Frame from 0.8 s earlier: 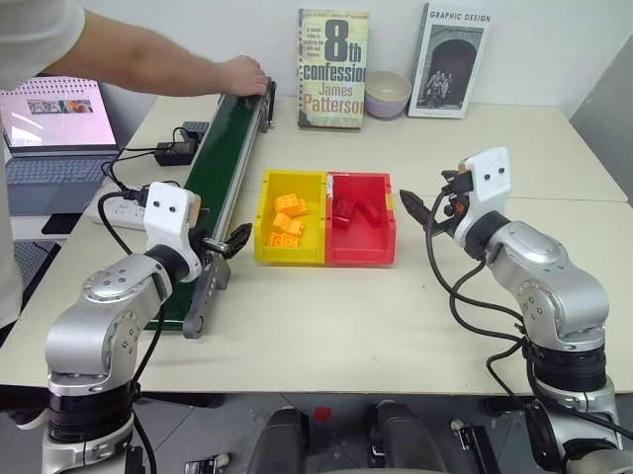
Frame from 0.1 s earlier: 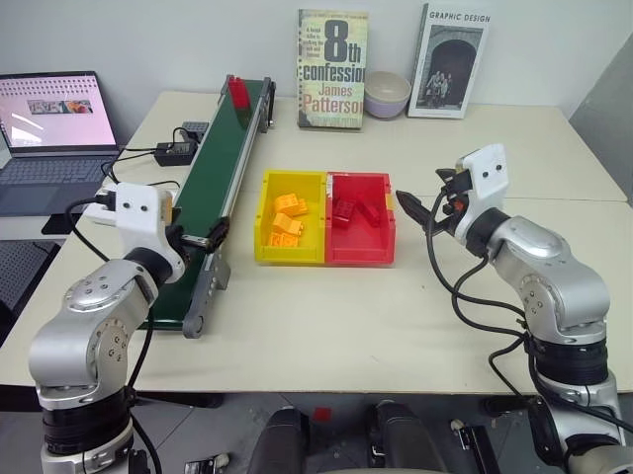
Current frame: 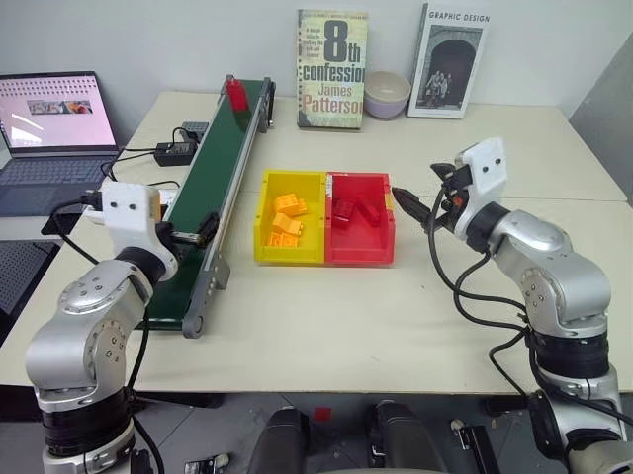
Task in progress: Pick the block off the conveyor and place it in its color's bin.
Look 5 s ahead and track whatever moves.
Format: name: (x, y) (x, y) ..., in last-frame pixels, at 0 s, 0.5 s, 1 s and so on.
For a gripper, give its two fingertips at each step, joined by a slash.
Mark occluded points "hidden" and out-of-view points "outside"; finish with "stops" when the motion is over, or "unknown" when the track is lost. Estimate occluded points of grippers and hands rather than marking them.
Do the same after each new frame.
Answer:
red toy block: (236, 96) (229, 113) (220, 135) (210, 161) (198, 191) (186, 208) (175, 215) (207, 199) (265, 212) (324, 226) (342, 231)
left gripper: (216, 212)/(154, 200) (198, 200)/(136, 197) (200, 204)/(139, 199) (205, 209)/(146, 204) (210, 214)/(156, 209) (207, 214)/(160, 210) (198, 210)/(158, 208) (230, 191)/(196, 184) (280, 197)/(255, 177) (330, 204)/(314, 170) (321, 213)/(310, 175)
right gripper: (392, 188)/(430, 166) (349, 207)/(371, 168) (343, 212)/(363, 169) (341, 230)/(355, 180) (340, 248)/(349, 194) (339, 247)/(348, 192) (338, 237)/(350, 183) (347, 228)/(366, 177) (367, 234)/(392, 189) (388, 239)/(418, 202) (391, 239)/(421, 201)

